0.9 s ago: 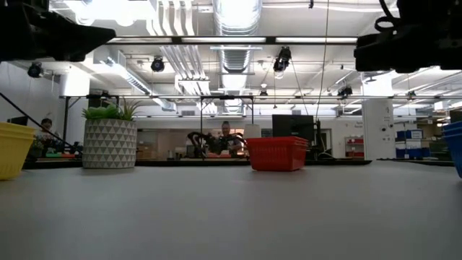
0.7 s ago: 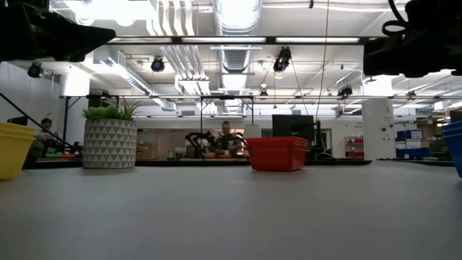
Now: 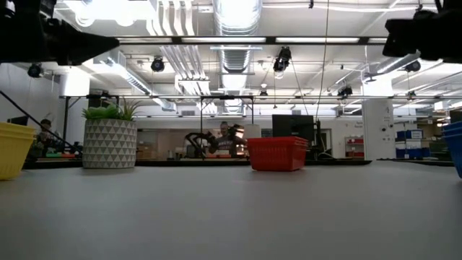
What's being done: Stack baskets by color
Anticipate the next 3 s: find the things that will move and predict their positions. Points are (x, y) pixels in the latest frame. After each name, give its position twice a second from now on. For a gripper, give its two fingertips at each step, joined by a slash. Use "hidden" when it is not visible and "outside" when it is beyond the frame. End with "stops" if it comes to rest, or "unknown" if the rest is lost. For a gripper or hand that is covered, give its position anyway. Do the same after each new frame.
robot's right gripper: (384, 35)/(384, 35) (383, 39)/(383, 39) (383, 55)/(383, 55) stops

